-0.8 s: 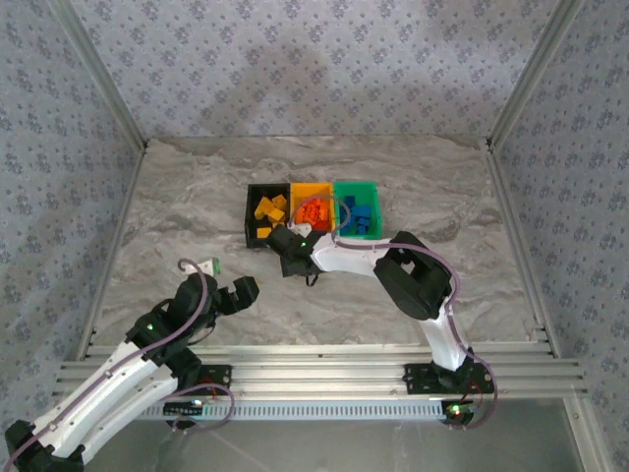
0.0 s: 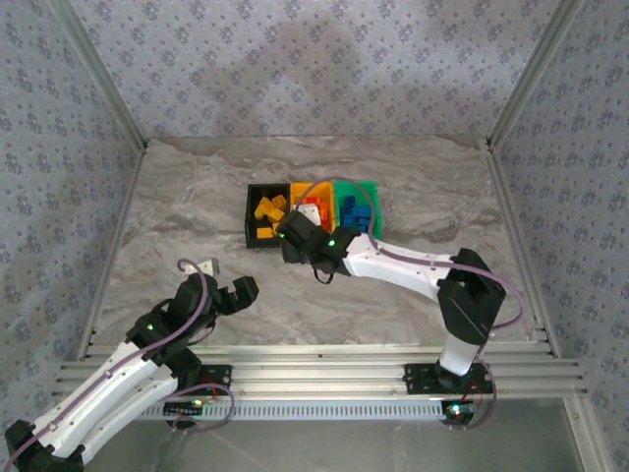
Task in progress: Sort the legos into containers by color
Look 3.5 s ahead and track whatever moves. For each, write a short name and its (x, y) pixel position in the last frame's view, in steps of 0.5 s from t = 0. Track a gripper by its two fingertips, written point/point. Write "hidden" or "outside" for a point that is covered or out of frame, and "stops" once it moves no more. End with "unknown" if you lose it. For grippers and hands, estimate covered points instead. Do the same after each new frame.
robot's left gripper: (223, 294)/(252, 283) (222, 296)/(252, 285) (217, 288)/(248, 277) (188, 258)/(223, 246) (141, 248)/(175, 231) (166, 233)/(200, 226) (173, 229)/(206, 223) (173, 229)/(206, 223)
robot's right gripper: (292, 246)/(312, 243) (295, 206)/(322, 205) (303, 199)/(339, 199) (348, 237)/(385, 241) (379, 244)/(415, 254) (396, 248)/(431, 260) (435, 232)/(472, 246) (431, 233)/(465, 239)

